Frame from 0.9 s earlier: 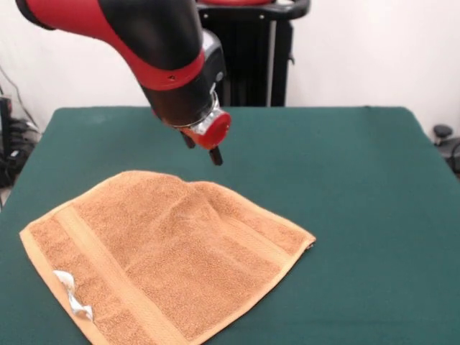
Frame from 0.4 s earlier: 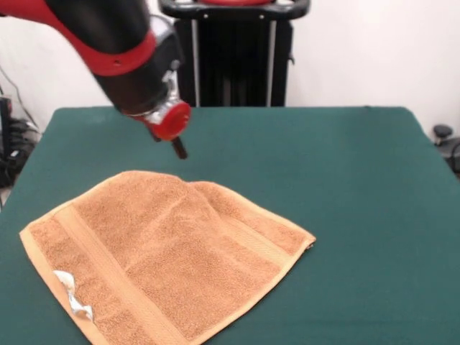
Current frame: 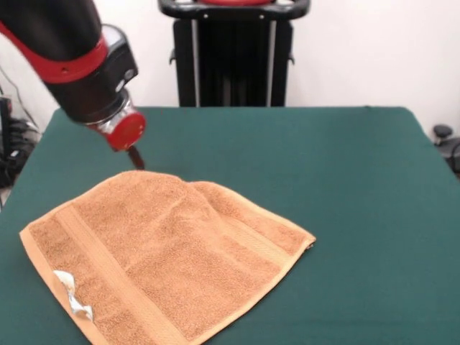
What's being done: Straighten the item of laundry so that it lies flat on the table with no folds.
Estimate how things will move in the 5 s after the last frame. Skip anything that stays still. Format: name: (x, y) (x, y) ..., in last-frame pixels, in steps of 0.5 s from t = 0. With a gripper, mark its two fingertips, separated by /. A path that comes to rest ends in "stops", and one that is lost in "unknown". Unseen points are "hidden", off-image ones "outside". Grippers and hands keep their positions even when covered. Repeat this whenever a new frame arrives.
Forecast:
orange towel: (160, 256) (160, 256) (161, 259) (160, 271) (152, 296) (142, 310) stops
gripper: (137, 167)/(120, 153) (126, 208)/(108, 194) (136, 248)/(117, 235) (135, 267)/(115, 252) (116, 317)/(93, 300) outside outside outside (85, 336)/(52, 328) (57, 255)/(20, 248) (74, 188)/(34, 184)

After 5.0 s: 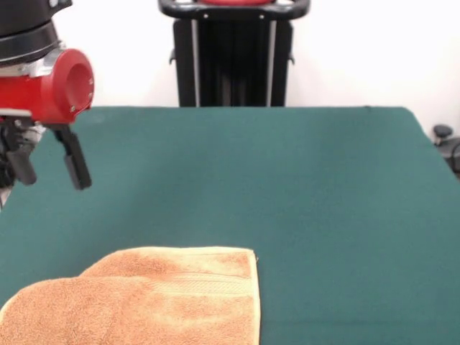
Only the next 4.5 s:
gripper: (74, 188)/(34, 184) (103, 205)/(64, 201) (110, 230)/(72, 226) (116, 240)/(77, 236) (139, 291)/(101, 286) (180, 314)/(145, 309) (165, 312)/(133, 307) (145, 298)/(115, 293) (136, 267)/(105, 261) (124, 253)/(94, 248)

